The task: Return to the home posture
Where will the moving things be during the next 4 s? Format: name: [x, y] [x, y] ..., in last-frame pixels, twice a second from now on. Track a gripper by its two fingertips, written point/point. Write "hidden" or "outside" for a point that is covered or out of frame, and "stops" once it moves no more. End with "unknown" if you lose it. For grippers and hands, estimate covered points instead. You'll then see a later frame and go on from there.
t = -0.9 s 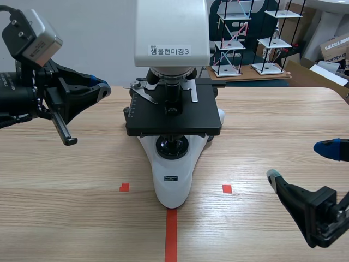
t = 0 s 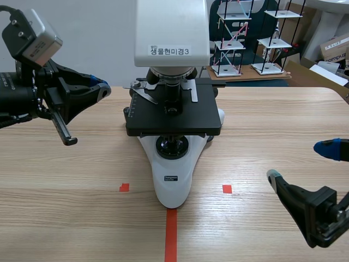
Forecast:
robot's left gripper: [108, 90]/[108, 90] [77, 94]/[84, 103] [4, 113]/[39, 141] outside/[32, 191] outside/[32, 187] stops

